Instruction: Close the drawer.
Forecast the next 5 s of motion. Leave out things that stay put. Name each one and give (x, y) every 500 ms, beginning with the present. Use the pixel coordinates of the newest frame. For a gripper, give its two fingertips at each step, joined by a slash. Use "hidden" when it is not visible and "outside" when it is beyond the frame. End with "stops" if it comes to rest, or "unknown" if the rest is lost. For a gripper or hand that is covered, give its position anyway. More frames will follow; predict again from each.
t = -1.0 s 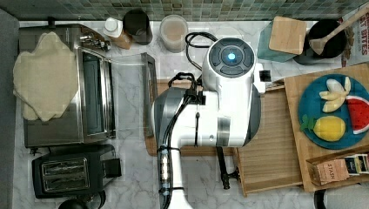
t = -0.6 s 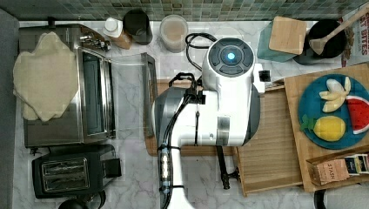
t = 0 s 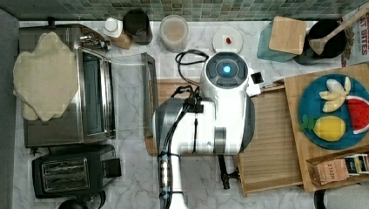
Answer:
wooden drawer with black handle: (269, 139) (269, 139) (269, 139) (269, 139) (269, 139) (271, 139) (282, 137) (301, 133) (322, 129) stops
gripper: (217, 108)/(212, 106) (209, 116)/(203, 115) (196, 120)/(191, 119) (193, 129)/(188, 129) (197, 145)/(193, 145) (208, 142)/(203, 143) (229, 138)/(225, 138) (252, 132)/(247, 133) (275, 128)/(270, 129) stops

